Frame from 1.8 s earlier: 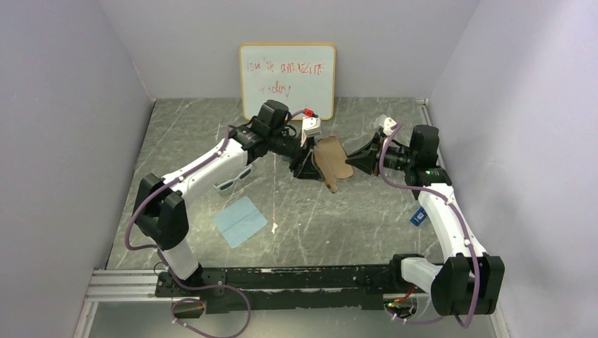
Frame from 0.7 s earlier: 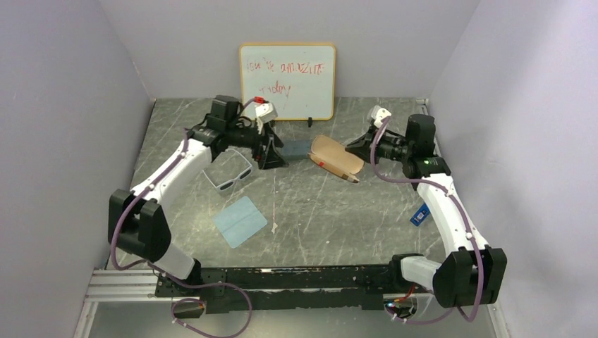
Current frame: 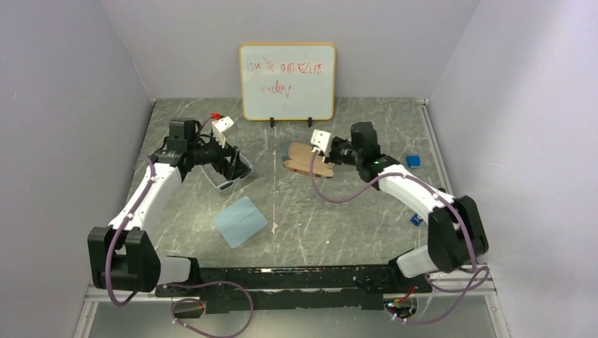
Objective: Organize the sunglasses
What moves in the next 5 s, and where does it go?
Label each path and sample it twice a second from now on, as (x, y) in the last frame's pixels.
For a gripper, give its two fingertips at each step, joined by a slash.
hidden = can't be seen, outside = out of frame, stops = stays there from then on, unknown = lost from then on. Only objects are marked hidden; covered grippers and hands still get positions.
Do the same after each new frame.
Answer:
robot's right gripper: (318, 148)/(318, 146) (306, 156)/(306, 155) (305, 162)/(306, 147) (303, 165)/(302, 154) (306, 183)/(305, 176) (306, 183)/(305, 179) (308, 188)/(308, 187) (307, 179)/(306, 178) (303, 175)/(302, 173) (300, 170)/(300, 168) (300, 171)/(299, 164)

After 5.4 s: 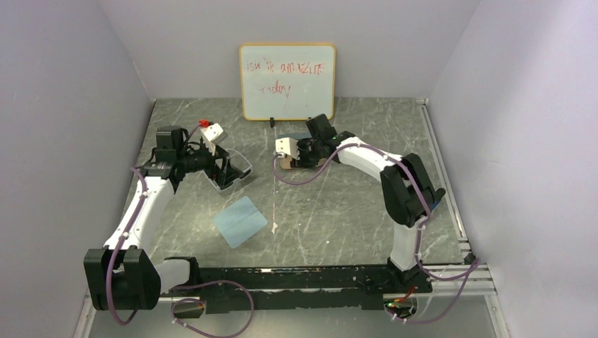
light blue cleaning cloth: (240, 221) (240, 221) (240, 221) (240, 221) (240, 221) (240, 221) (240, 221) (240, 222) (240, 222) (249, 220) (286, 214)
robot's left gripper: (229, 155)/(243, 173) (217, 151)/(232, 168) (175, 154)/(197, 164) (174, 157)/(196, 167) (175, 158)/(197, 168) (177, 158)/(198, 168) (178, 158)/(199, 169) (177, 159)/(198, 169) (177, 159)/(198, 169) (178, 160)/(198, 170) (192, 158)/(210, 170)
robot's right gripper: (297, 166)/(296, 155) (282, 191)/(278, 161) (252, 208)/(252, 182) (246, 201)/(252, 177) (250, 200)/(257, 176) (277, 194)/(285, 171) (267, 215)/(268, 197) (269, 228)/(268, 215) (262, 227)/(261, 223) (265, 218)/(265, 218) (317, 208)/(317, 207)

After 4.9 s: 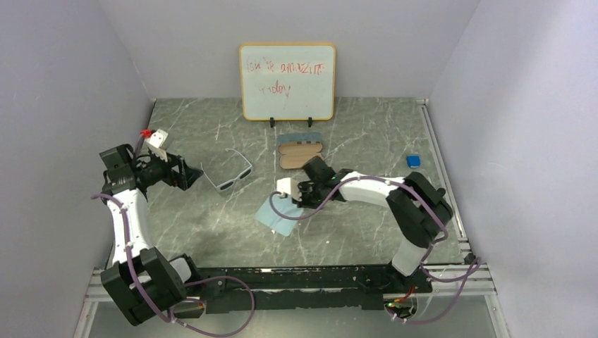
light blue cleaning cloth: (280, 214) (303, 213) (303, 212) (304, 210) (306, 206) (308, 202) (311, 198) stops
robot's left gripper: (184, 160)/(203, 171) (219, 152)/(235, 168) (220, 149)/(237, 164) (219, 149)/(236, 164) (219, 148)/(236, 163) (219, 148)/(236, 163) (219, 149)/(237, 164) (256, 145)/(272, 164) (284, 165)/(296, 182) (285, 179)/(294, 190) (292, 181)/(296, 186)
robot's right gripper: (303, 207)/(303, 206) (326, 213)/(325, 201) (306, 194)/(308, 186) (306, 189)/(309, 182) (304, 187)/(304, 187) (313, 181)/(313, 181) (323, 174)/(323, 174) (335, 156)/(341, 150) (357, 163)/(365, 157) stops

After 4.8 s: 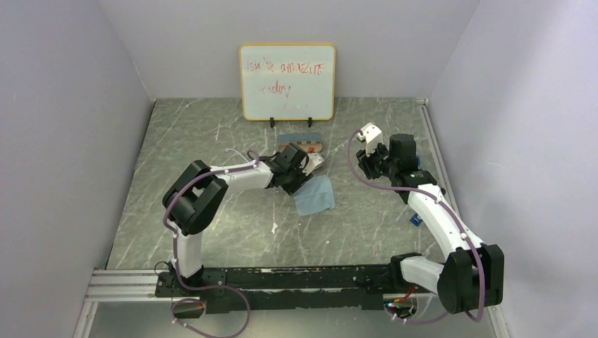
robot's left gripper: (289, 180)/(296, 189) (294, 182)/(294, 182) (289, 179)/(289, 179) (288, 178)/(293, 184) (283, 178)/(289, 183) (292, 182)/(295, 185) (293, 184)/(293, 184) (287, 178)/(290, 180) (280, 163)/(290, 177) (286, 196)/(288, 211) (291, 202)/(291, 216)
robot's right gripper: (359, 164)/(366, 158) (359, 163)/(366, 158) (359, 163)/(365, 158) (359, 163)/(365, 158) (359, 163)/(366, 158) (361, 163)/(367, 157) (360, 163)/(367, 158) (358, 164)/(364, 158) (348, 188)/(351, 175) (338, 201)/(336, 190) (339, 200)/(338, 189)

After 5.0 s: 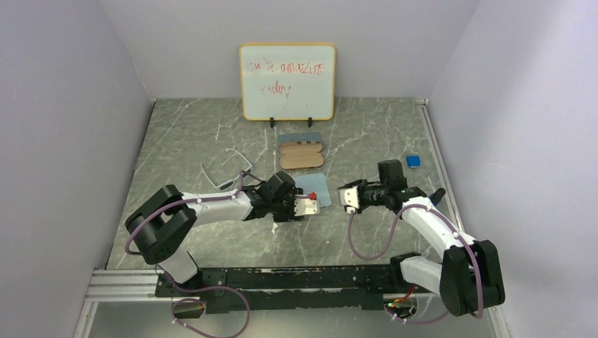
robot's right gripper: (339, 200)/(338, 189) (342, 197)/(341, 187) (344, 197)/(343, 187) (332, 216)/(328, 207) (325, 212)/(321, 205) (323, 213)/(320, 207) (320, 212)/(320, 211) (320, 209)/(320, 209) (322, 216)/(318, 208) (320, 214)/(318, 211) (318, 212)/(318, 211)

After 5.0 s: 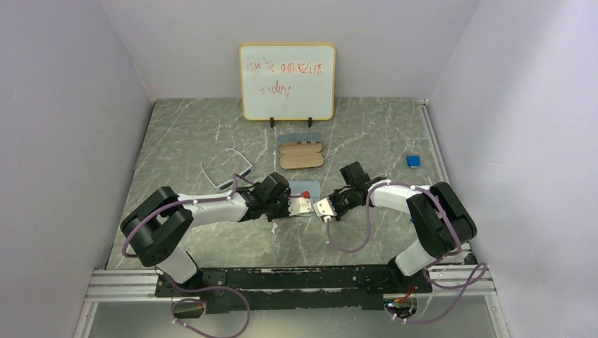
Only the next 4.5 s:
robot's left gripper: (285, 210)/(285, 210) (290, 206)/(290, 206) (293, 198)/(293, 198) (293, 197)/(293, 197) (291, 194)/(291, 195) stops
robot's right gripper: (318, 212)/(318, 212) (320, 210)/(317, 203) (321, 216)/(317, 208) (318, 216)/(314, 209) (318, 217)/(314, 210) (318, 217)/(314, 210) (319, 216)/(316, 211) (319, 212)/(318, 212) (317, 204)/(317, 204) (318, 195)/(318, 195)

